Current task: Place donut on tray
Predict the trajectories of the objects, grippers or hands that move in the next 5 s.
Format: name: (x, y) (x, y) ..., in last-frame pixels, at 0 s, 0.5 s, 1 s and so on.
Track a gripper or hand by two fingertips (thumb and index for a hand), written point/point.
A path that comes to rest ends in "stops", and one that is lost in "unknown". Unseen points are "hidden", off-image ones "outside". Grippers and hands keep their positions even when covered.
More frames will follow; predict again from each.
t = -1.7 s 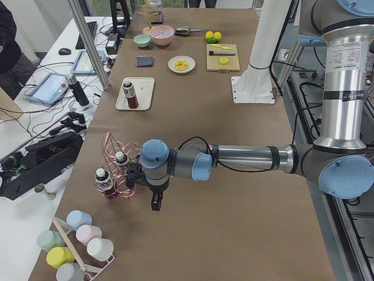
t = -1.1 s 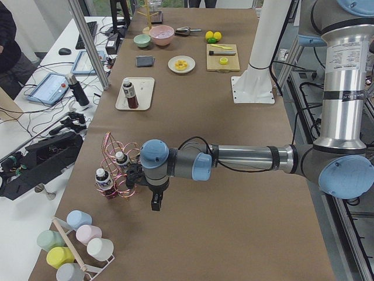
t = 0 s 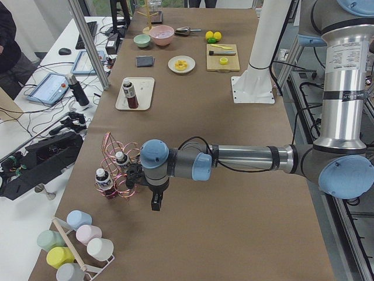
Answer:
right gripper: outside outside outside outside outside outside (180, 16)/(180, 14) (179, 31)/(179, 29) (178, 45)/(178, 43) (179, 50)/(179, 47) (180, 54)/(180, 52)

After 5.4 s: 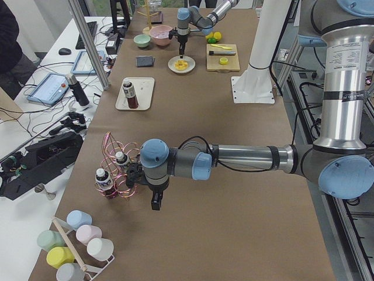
white plate: (181, 64) (180, 64) (180, 64) (175, 62) (167, 59) (154, 63) (142, 66) (139, 73) (138, 77) (138, 80) (137, 82)
yellow donut: (181, 65) (180, 65) (180, 65) (175, 62) (166, 60) (154, 63) (141, 66) (138, 74) (138, 79) (137, 81) (136, 83)
right gripper: (181, 59)/(182, 56) (181, 58)/(182, 56) (182, 58)/(182, 56) (178, 54)/(178, 53) (170, 52)/(170, 51) (159, 55)/(159, 54) (147, 58)/(147, 56) (145, 65)/(145, 63) (143, 69)/(143, 68) (143, 72)/(143, 70) (142, 74)/(142, 73)

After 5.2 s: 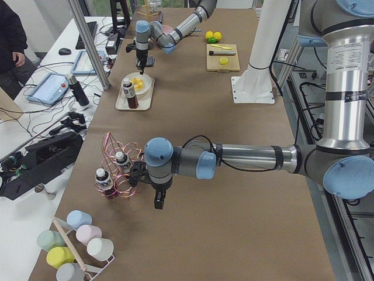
right gripper: (141, 75)/(141, 74) (141, 77)/(141, 75) (141, 78)/(141, 76) (143, 69)/(144, 66) (149, 56)/(150, 53) (164, 37)/(165, 34) (180, 18)/(180, 16) outside outside outside outside
human hand: (14, 60)/(16, 66) (14, 59)/(16, 66) (13, 59)/(16, 66) (7, 56)/(7, 61) (2, 53)/(1, 58) outside outside outside outside outside outside

